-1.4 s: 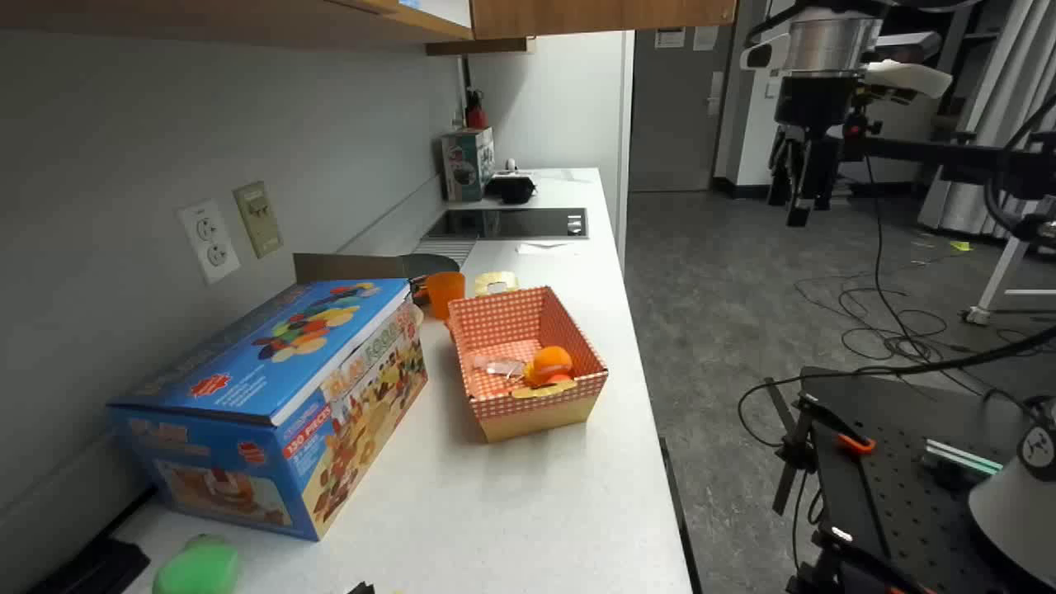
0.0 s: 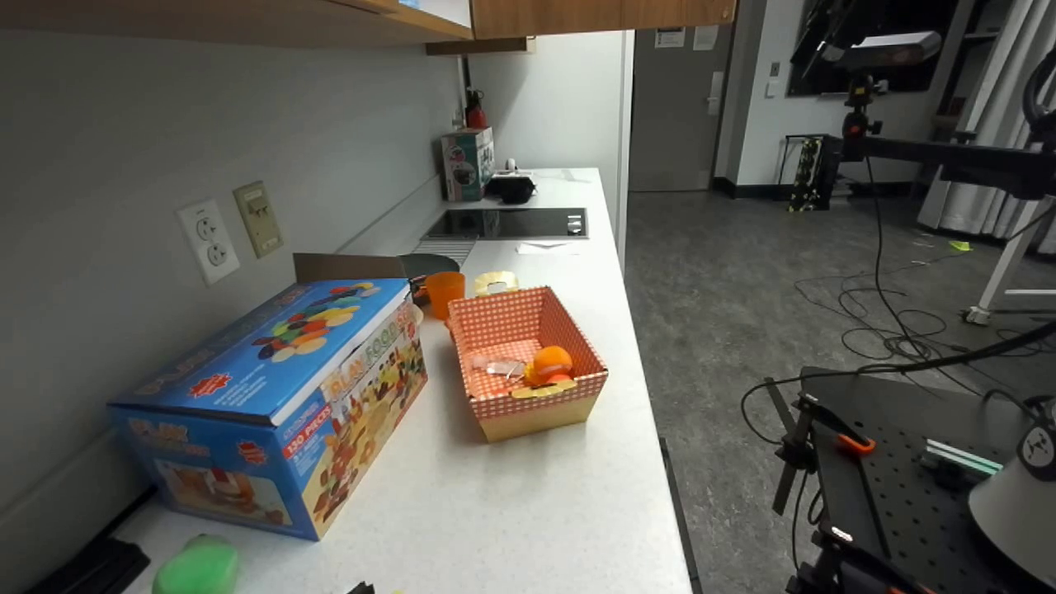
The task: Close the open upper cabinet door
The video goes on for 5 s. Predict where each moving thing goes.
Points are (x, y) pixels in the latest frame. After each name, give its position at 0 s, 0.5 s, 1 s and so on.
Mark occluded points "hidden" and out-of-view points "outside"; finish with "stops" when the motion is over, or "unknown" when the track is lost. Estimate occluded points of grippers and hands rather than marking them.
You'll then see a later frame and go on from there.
wooden cabinet door: (601, 15) (601, 15) (601, 15) (601, 15) (601, 15) (601, 15) (601, 15) (599, 14) (593, 13) (572, 12) (529, 13)

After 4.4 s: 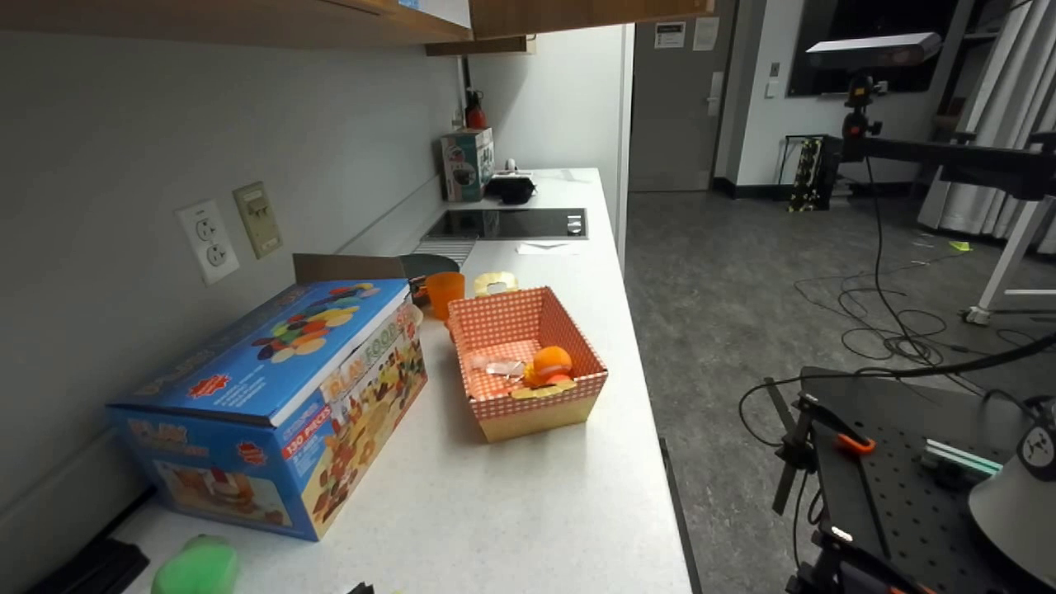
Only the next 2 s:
wooden cabinet door: (581, 12) (538, 12) (495, 13) (452, 13) (449, 13)

